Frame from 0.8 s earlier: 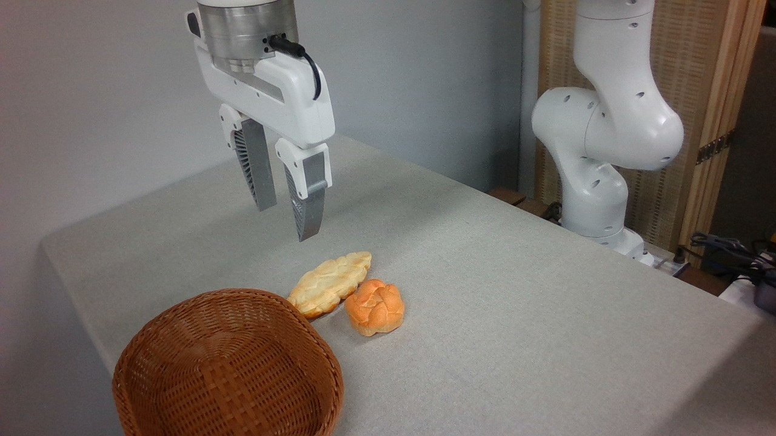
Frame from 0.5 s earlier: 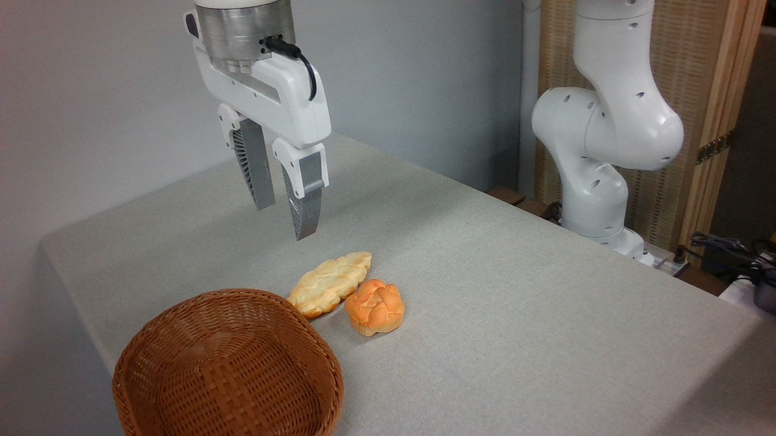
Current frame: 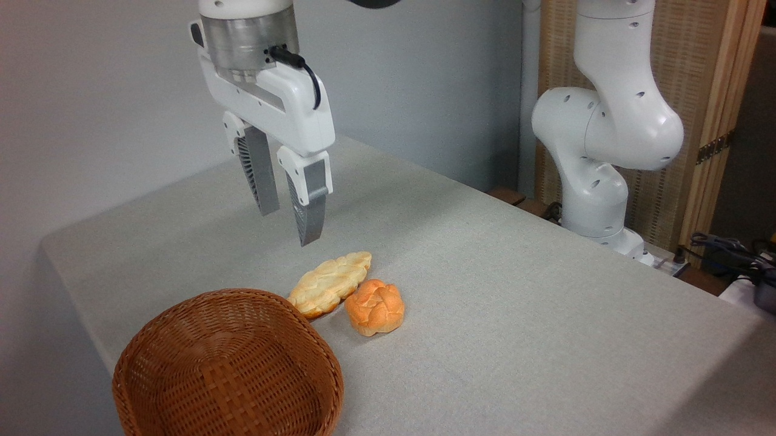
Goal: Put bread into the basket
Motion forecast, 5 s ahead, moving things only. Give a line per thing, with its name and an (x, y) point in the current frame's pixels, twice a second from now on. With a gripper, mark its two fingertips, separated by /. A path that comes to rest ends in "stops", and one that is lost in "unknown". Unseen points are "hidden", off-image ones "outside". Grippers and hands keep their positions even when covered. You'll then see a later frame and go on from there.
long pale braided bread: (330, 283) (330, 283) (330, 283) (330, 284) (331, 284) (332, 283) (330, 265) (291, 241) (232, 270) (193, 322) (205, 354)
white gripper with gray fingers: (270, 212)/(310, 242) (290, 223)/(321, 253) (303, 250)/(331, 278) (310, 271)/(336, 298) (309, 281)/(333, 304) (313, 283)/(332, 300) (313, 259)/(331, 276) (275, 233)/(294, 250) (219, 263)/(236, 282) (176, 299)/(198, 331) (176, 275)/(205, 311)

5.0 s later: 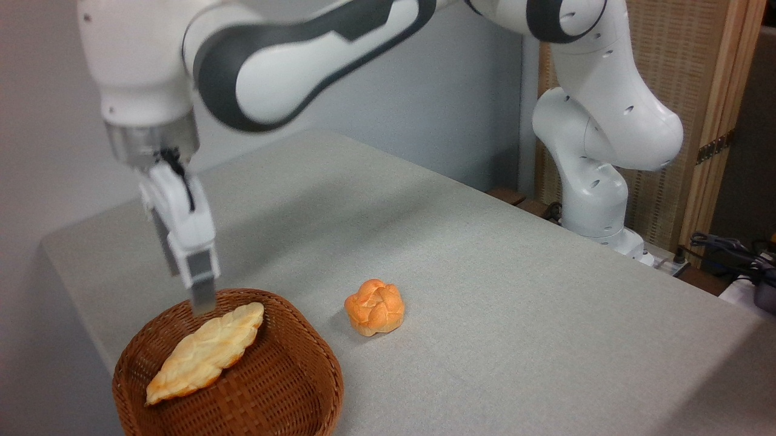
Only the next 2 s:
white gripper with gray fingers: (176, 275)/(205, 311) (227, 237)/(265, 267) (278, 199)/(325, 223) (274, 198)/(321, 224) (280, 197)/(326, 222)

